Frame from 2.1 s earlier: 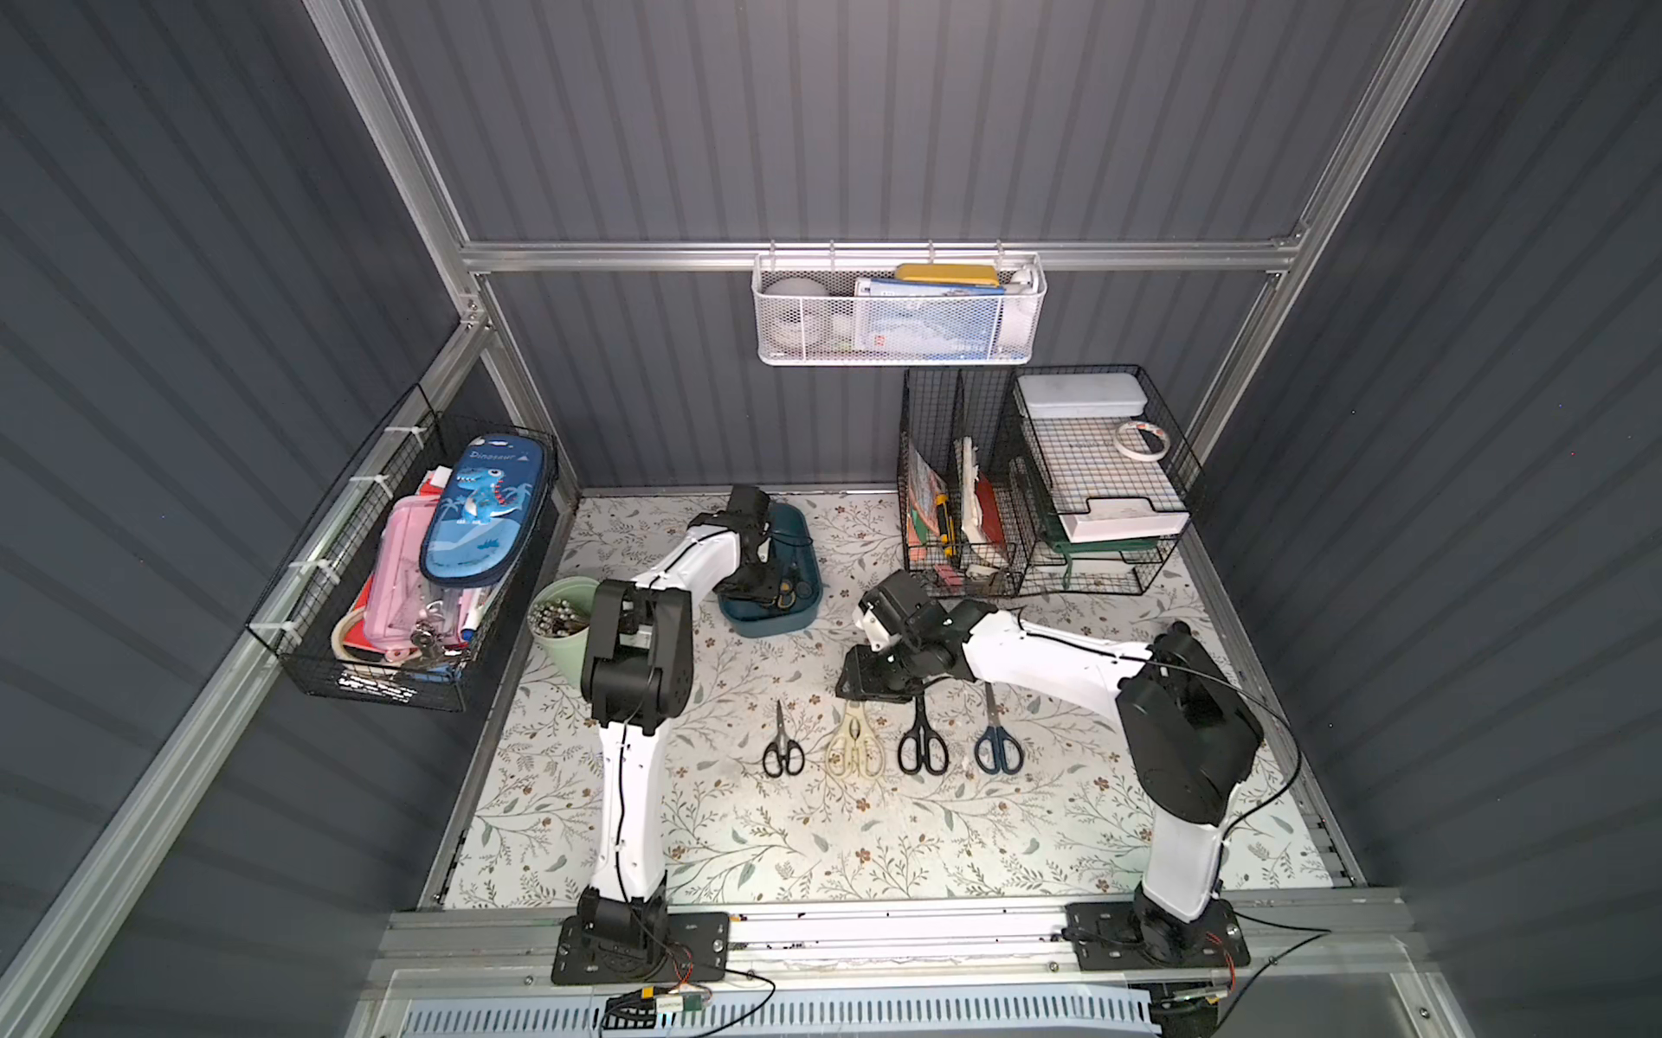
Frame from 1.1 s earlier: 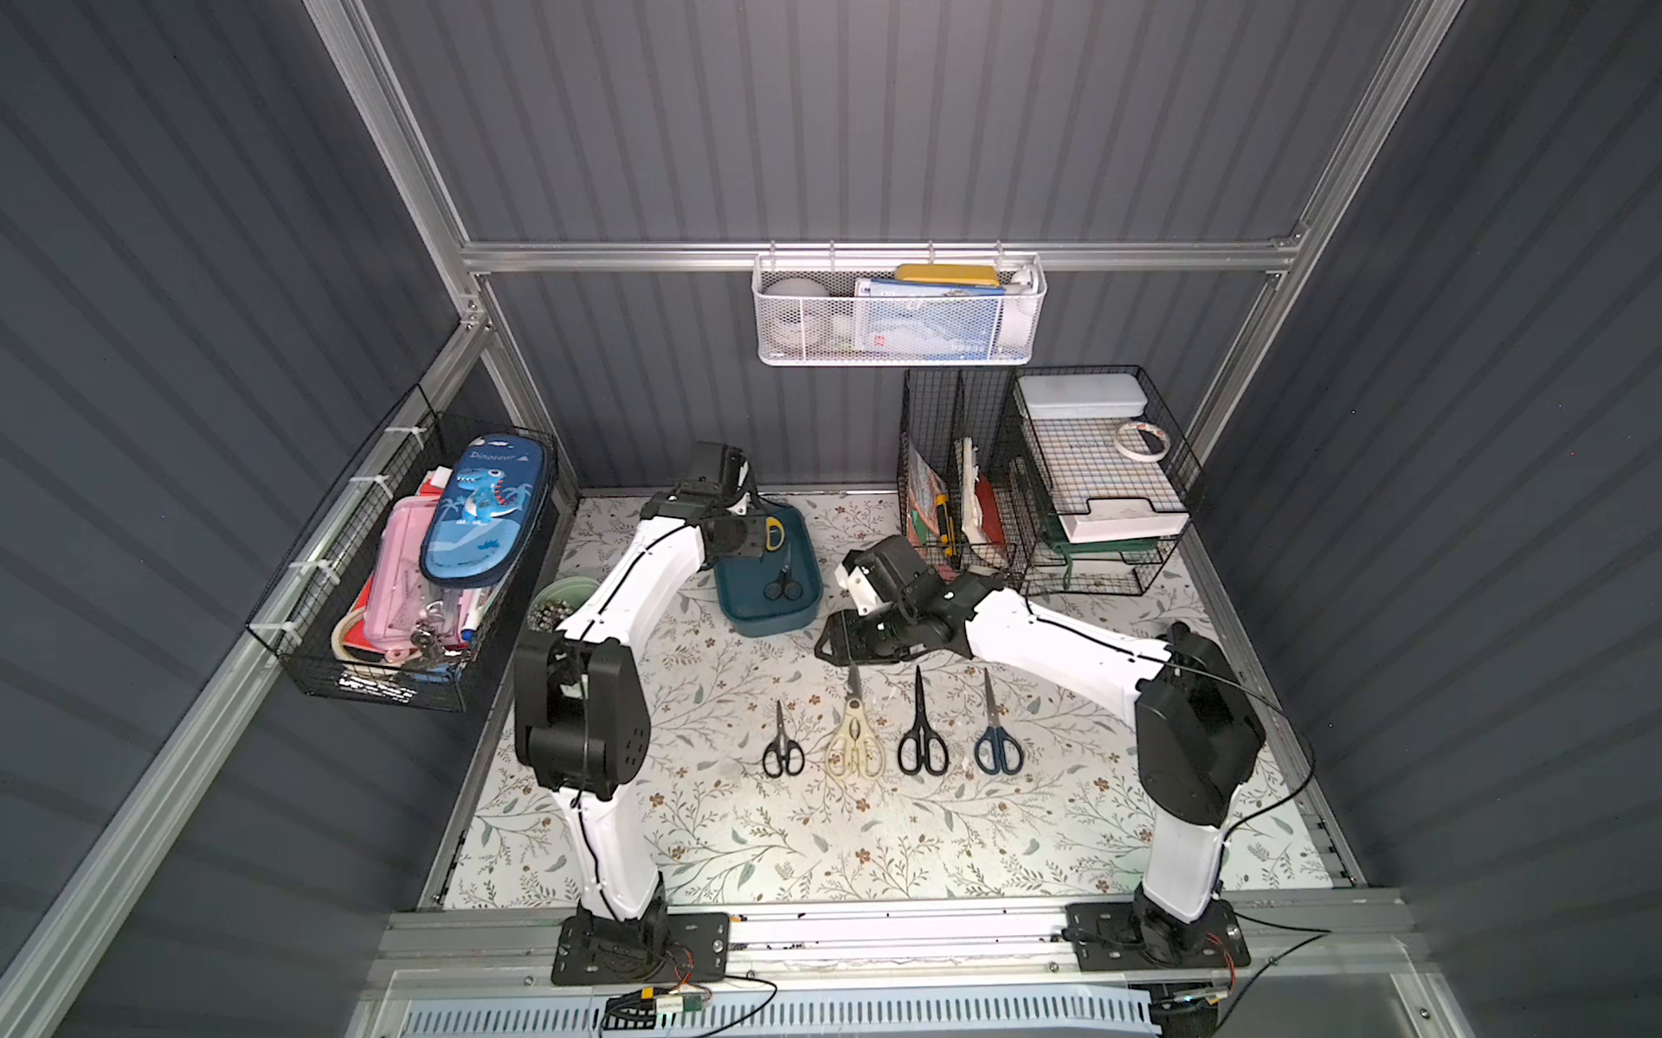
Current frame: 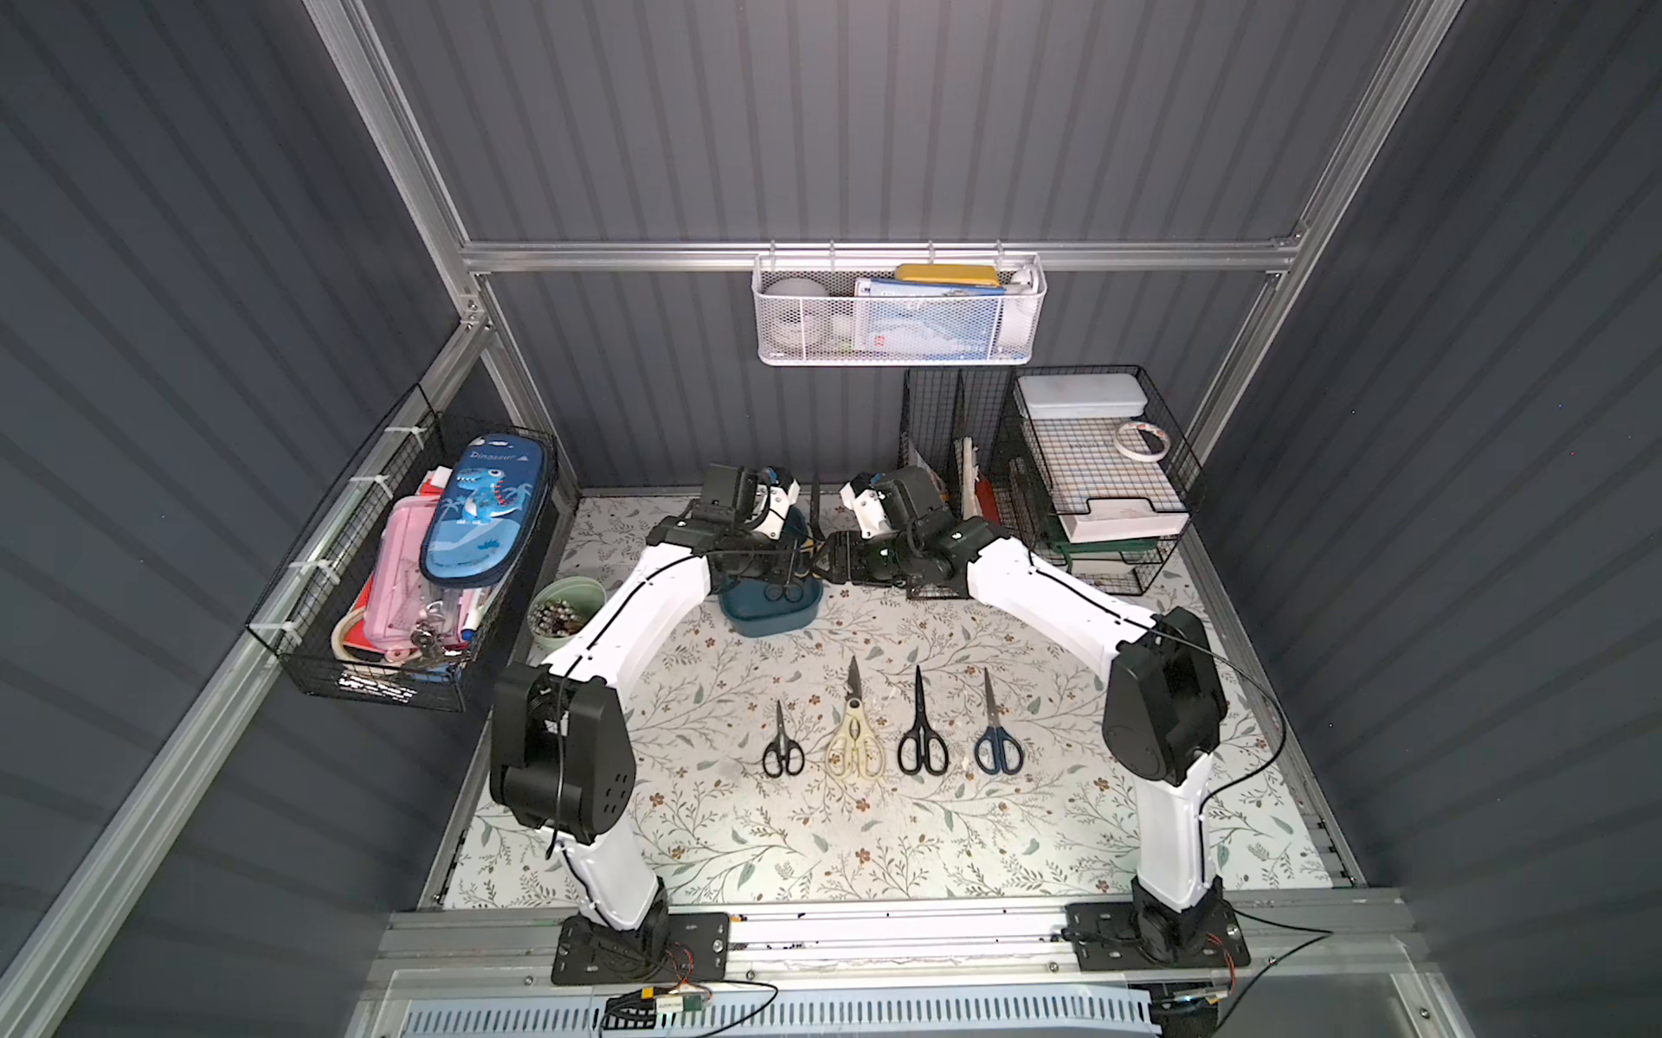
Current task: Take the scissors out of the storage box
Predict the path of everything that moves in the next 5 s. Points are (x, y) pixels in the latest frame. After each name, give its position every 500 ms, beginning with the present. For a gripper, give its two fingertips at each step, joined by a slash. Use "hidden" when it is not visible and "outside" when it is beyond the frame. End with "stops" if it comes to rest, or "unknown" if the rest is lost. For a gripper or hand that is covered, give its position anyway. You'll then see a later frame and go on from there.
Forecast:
yellow-handled scissors: (815, 537) (821, 551) (802, 609) (726, 696) (723, 723) (714, 737) stops
left gripper: (810, 566)/(810, 553) (798, 566)/(798, 540) (771, 550)/(768, 521) (753, 535)/(751, 503) (753, 535)/(751, 503) (753, 534)/(751, 503) (756, 540)/(756, 511) (774, 592)/(789, 577) stops
right gripper: (815, 566)/(818, 548) (823, 578)/(824, 565) (804, 638)/(806, 625) (730, 725)/(730, 712) (726, 748)/(726, 733) (721, 759)/(724, 739) (760, 736)/(768, 710) (837, 662)/(845, 636) (822, 664)/(829, 638) (813, 662)/(824, 636) (808, 662)/(821, 636)

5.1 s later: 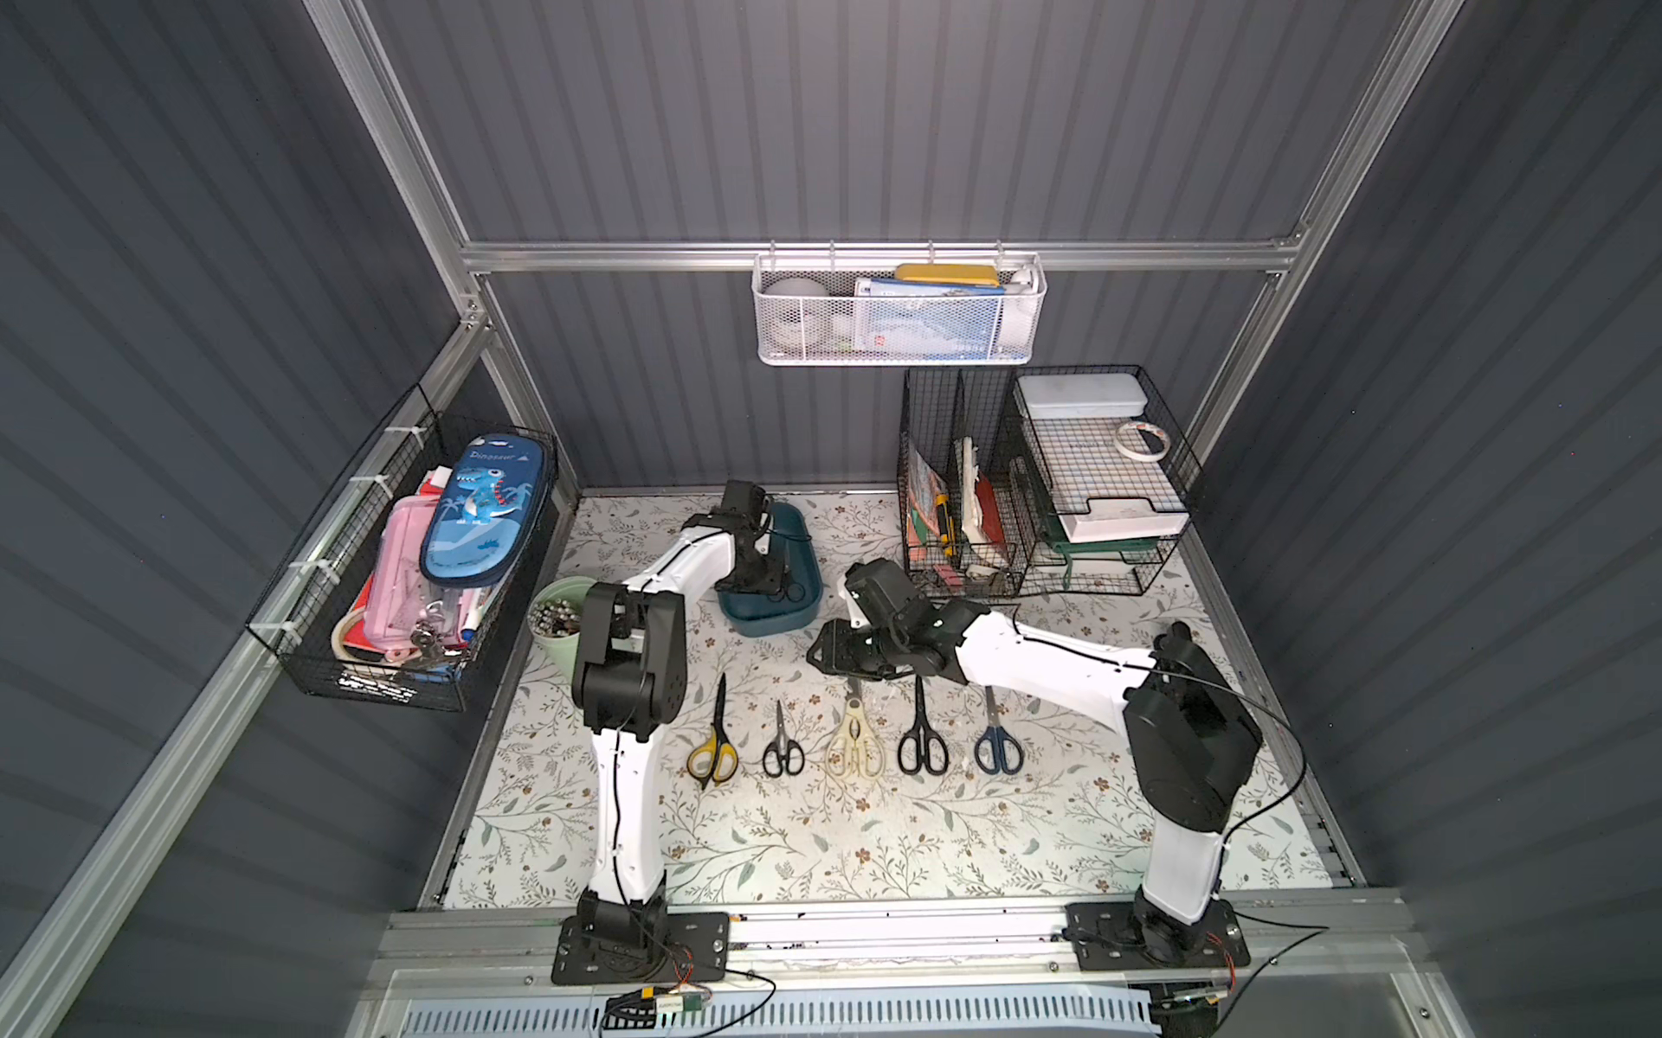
small black scissors: (782, 576) (779, 566) (777, 551) (796, 530) (812, 518) (820, 516) (825, 528) (813, 571) (732, 637) (665, 684) (652, 708)
left gripper: (776, 592)/(789, 579) (778, 585)/(788, 574) (777, 571)/(785, 561) (791, 554)/(794, 542) (804, 546)/(804, 533) (809, 550)/(809, 532) (807, 553)/(807, 527) (772, 541)/(771, 511) (733, 517)/(731, 486) stops
right gripper: (808, 662)/(821, 636) (803, 664)/(816, 638) (811, 648)/(822, 622) (814, 570)/(823, 546) (815, 537)/(821, 514) (818, 547)/(819, 529) (824, 554)/(825, 541) (813, 595)/(815, 582) (731, 663)/(733, 650) (659, 712)/(663, 699) (640, 737)/(645, 723)

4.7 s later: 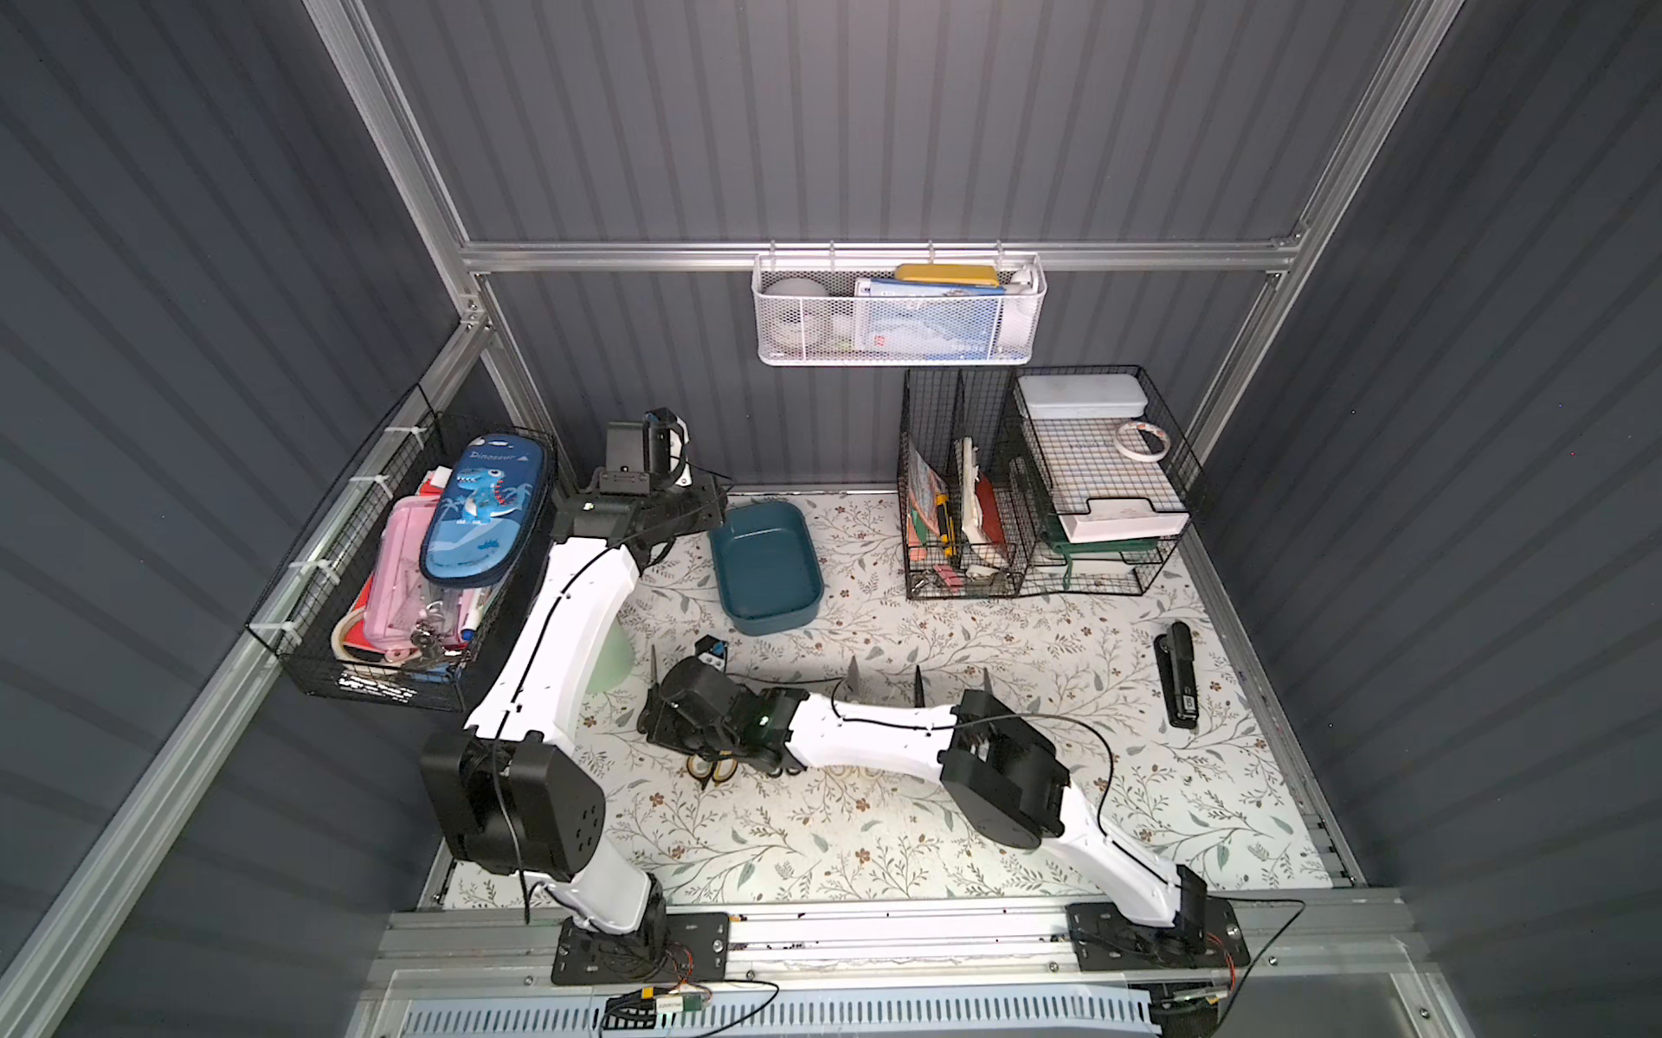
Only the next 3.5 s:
left gripper: (724, 514)/(722, 483) (728, 526)/(725, 495) (730, 532)/(727, 501) (742, 559)/(740, 526) (741, 584)/(738, 553) (733, 625)/(731, 594) (734, 656)/(732, 623) (734, 657)/(732, 623)
right gripper: (644, 727)/(649, 714) (636, 745)/(641, 731) (653, 750)/(658, 729) (785, 685)/(786, 655) (1034, 657)/(1042, 624) (1078, 652)/(1086, 618) (1068, 651)/(1076, 616) (1063, 653)/(1069, 617)

